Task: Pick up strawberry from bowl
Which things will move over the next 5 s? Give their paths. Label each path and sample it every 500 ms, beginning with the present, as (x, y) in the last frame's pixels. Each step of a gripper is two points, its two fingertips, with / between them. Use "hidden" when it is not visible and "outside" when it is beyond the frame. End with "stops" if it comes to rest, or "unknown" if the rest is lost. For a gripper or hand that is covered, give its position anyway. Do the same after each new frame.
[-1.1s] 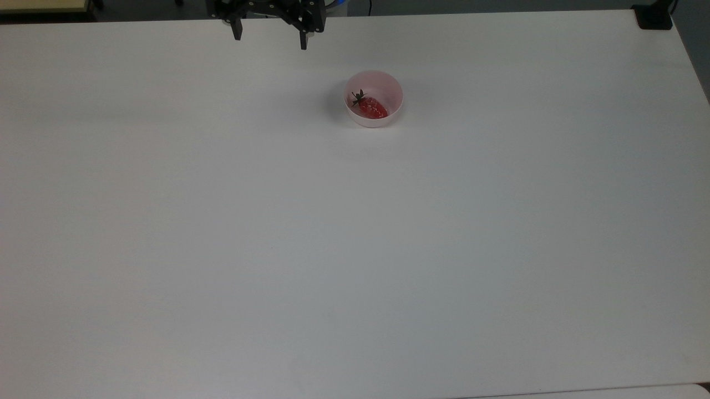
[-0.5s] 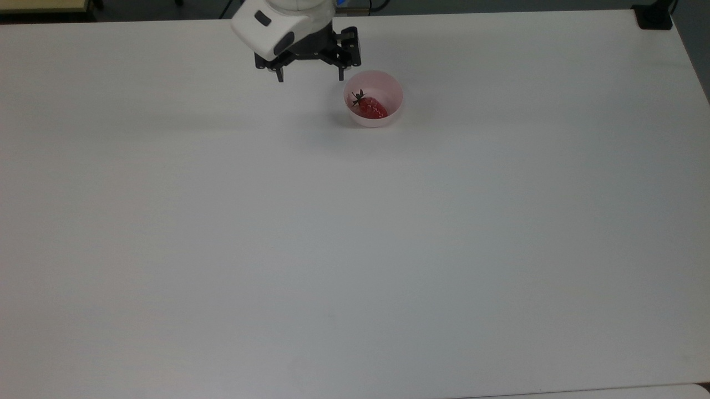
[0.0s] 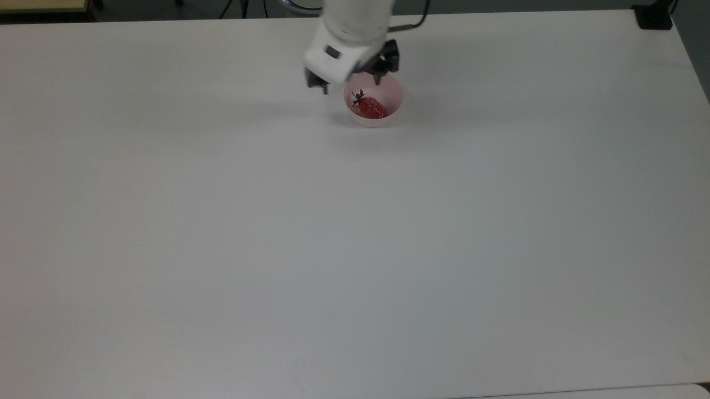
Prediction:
red strawberry: (371, 106) (371, 106) (371, 107) (372, 108) (372, 108) (373, 103) (338, 91) (274, 93) (251, 105) stops
gripper: (329, 90)/(376, 82) (353, 95)/(387, 86) (357, 109)/(388, 100) (362, 117)/(391, 107) (368, 116)/(384, 110) (367, 114)/(384, 109) (349, 89)/(367, 82) (250, 90)/(269, 83) (247, 110)/(267, 103) (234, 89)/(284, 83) (221, 36)/(280, 36)

